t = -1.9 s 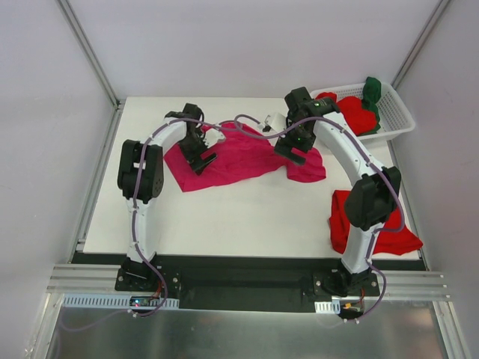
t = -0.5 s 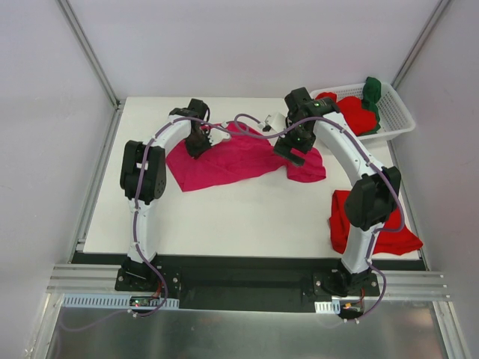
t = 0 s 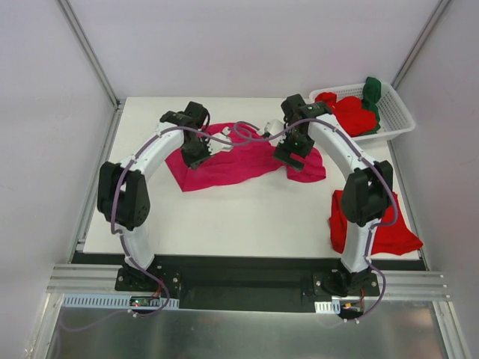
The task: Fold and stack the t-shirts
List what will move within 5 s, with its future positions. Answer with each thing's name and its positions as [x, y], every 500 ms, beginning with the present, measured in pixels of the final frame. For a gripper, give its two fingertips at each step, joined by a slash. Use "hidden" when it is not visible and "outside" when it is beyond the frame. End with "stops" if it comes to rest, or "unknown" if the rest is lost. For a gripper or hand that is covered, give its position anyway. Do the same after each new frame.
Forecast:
magenta t-shirt: [238, 158] [235, 162] [232, 173] [232, 173] [232, 173] [225, 177] [218, 182] [211, 187] [212, 177] stops
robot's left gripper: [196, 168]/[196, 168] [199, 207]/[199, 208] [204, 219]/[206, 235] [189, 171]/[204, 188] [186, 171]/[200, 189] [161, 182]/[169, 205] [158, 181]/[166, 205] [155, 194]/[162, 218] [159, 199]/[165, 224] [174, 164]/[182, 189] [197, 193]/[202, 216]
robot's right gripper: [298, 170]/[307, 149] [299, 165]/[308, 143] [303, 163]/[311, 140] [293, 155]/[304, 135] [262, 131]/[277, 116] [249, 142]/[261, 126] [234, 164]/[239, 143] [235, 147]/[240, 125] [243, 132]/[248, 112] [246, 136]/[250, 115] [246, 135]/[249, 114]

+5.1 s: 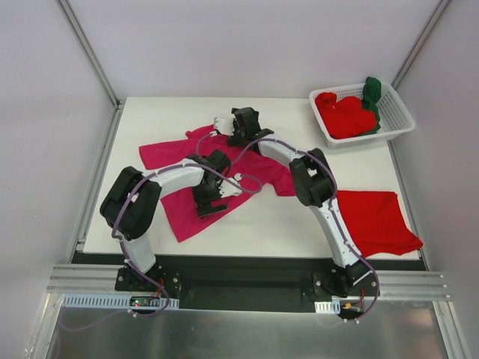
magenta t-shirt: [213, 176] [212, 178] [212, 178] [214, 180] [214, 180] [214, 180] [214, 180] [214, 180] [215, 180] [218, 182] [222, 187]
robot's left gripper: [197, 194]/[203, 217] [195, 204]/[200, 227] [190, 214]/[195, 237] [184, 217]/[189, 240] [170, 176]/[186, 194] [163, 178]/[180, 196] [158, 191]/[174, 210] [157, 209]/[172, 228] [157, 208]/[172, 227] [158, 204]/[173, 223] [158, 203]/[174, 222]
robot's right gripper: [246, 135]/[249, 114] [244, 130]/[248, 109] [245, 122]/[245, 102] [266, 95]/[269, 74] [265, 128]/[272, 105] [286, 175]/[297, 157] [290, 191]/[303, 178] [297, 186]/[309, 176] [298, 186]/[298, 186] [312, 199]/[312, 199] [322, 217]/[323, 217]

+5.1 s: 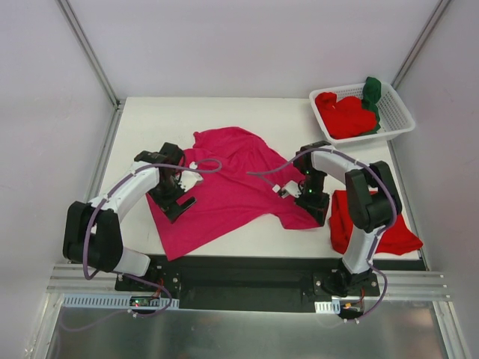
magenta t-shirt: [223, 188] [224, 189] [224, 189] [224, 189] [216, 191] [208, 191] [201, 189] [201, 189] [202, 188] [203, 187] [206, 184]
robot's left gripper: [158, 202]/[173, 222] [156, 200]/[171, 221] [170, 186]/[185, 204] [168, 163]/[186, 177] [161, 167]/[179, 180] [133, 163]/[153, 175] [136, 155]/[156, 168] [148, 185]/[168, 197] [150, 197]/[170, 209] [154, 211]/[173, 224] [157, 215]/[175, 229]
robot's right gripper: [321, 225]/[321, 225] [319, 210]/[328, 191] [290, 168]/[301, 149] [284, 182]/[293, 163] [293, 200]/[301, 181] [292, 209]/[299, 191] [277, 160]/[288, 139] [242, 145]/[253, 125] [238, 144]/[249, 126] [245, 142]/[255, 123] [261, 137]/[270, 117]

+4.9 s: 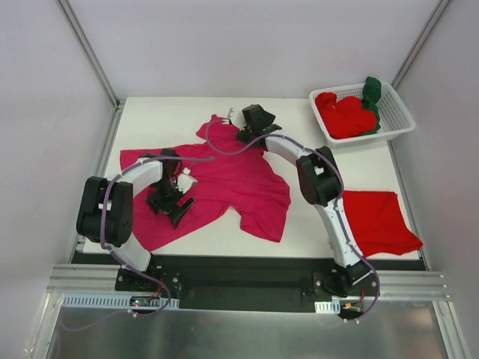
magenta t-shirt: [204, 185] [212, 181] [224, 176] [238, 170] [238, 170] [238, 170] [238, 170] [238, 170] [239, 171] [239, 176] [240, 181]
robot's left gripper: [157, 213]/[175, 227] [154, 221]/[170, 237] [147, 219]/[163, 237] [146, 216]/[162, 234] [162, 179]/[178, 198] [193, 174]/[204, 195] [193, 154]/[206, 173] [172, 168]/[186, 186] [161, 164]/[177, 182] stops
robot's right gripper: [258, 138]/[268, 118] [268, 136]/[276, 116] [284, 134]/[292, 114] [300, 133]/[308, 113] [297, 134]/[306, 113] [294, 136]/[308, 115] [293, 206]/[303, 187] [269, 201]/[277, 185] [273, 213]/[279, 199] [278, 219]/[282, 206] [275, 223]/[277, 215]

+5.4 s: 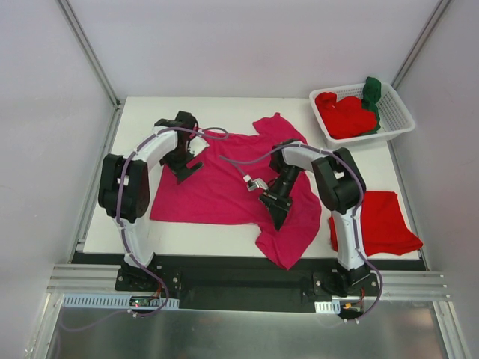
robot's left gripper: [163, 164]/[178, 183] [168, 176]/[183, 195] [167, 205]/[179, 225] [163, 214]/[175, 235] [162, 215]/[174, 236] [163, 214]/[175, 234] [171, 165]/[187, 184] [166, 150]/[181, 168] [165, 123]/[179, 141] [167, 130]/[180, 148] [170, 121]/[183, 140]
robot's right gripper: [277, 230]/[280, 223] [281, 183]/[289, 165] [281, 162]/[292, 144] [280, 150]/[292, 132] [279, 145]/[291, 126] [281, 140]/[292, 121] [281, 139]/[292, 119] [270, 135]/[284, 116] [263, 146]/[275, 127] [280, 189]/[285, 172] [285, 190]/[288, 173]

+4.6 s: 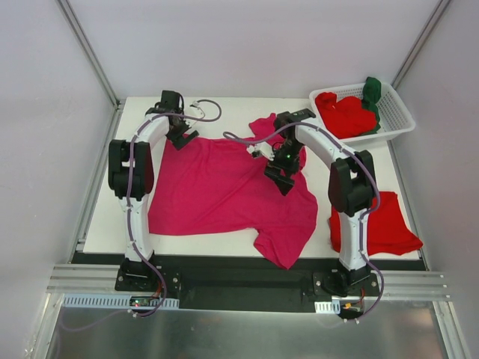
robot's left gripper: [167, 128]/[181, 146] [171, 119]/[183, 138] [166, 119]/[177, 138] [161, 122]/[173, 141] [161, 124]/[172, 144] [160, 126]/[172, 146] [160, 129]/[171, 149] [159, 130]/[171, 150] [161, 131]/[172, 151] [183, 140]/[194, 160] [186, 185]/[197, 199]
robot's right gripper: [284, 195]/[287, 178] [285, 186]/[289, 169] [298, 181]/[307, 162] [294, 150]/[305, 131] [296, 145]/[306, 124] [298, 141]/[307, 121] [297, 138]/[304, 118] [302, 138]/[310, 118] [307, 127]/[321, 105] [285, 171]/[290, 153] [286, 189]/[290, 175]

